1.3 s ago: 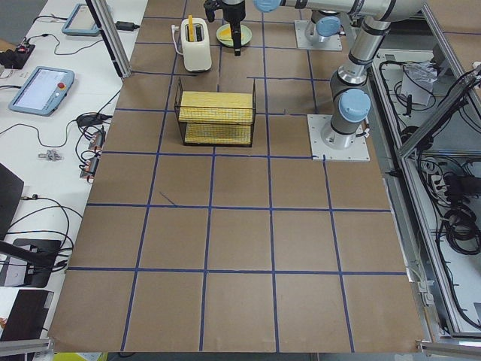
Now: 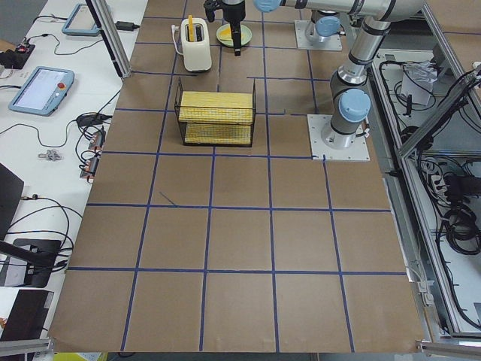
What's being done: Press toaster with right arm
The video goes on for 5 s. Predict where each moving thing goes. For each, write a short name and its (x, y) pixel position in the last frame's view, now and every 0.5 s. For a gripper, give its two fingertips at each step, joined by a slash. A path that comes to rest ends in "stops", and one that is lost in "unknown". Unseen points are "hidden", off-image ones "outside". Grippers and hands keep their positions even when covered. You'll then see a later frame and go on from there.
left gripper: outside outside outside outside outside outside outside (190, 14)/(191, 14) (191, 17)/(192, 17) (192, 21)/(193, 21) (192, 23)/(194, 23)

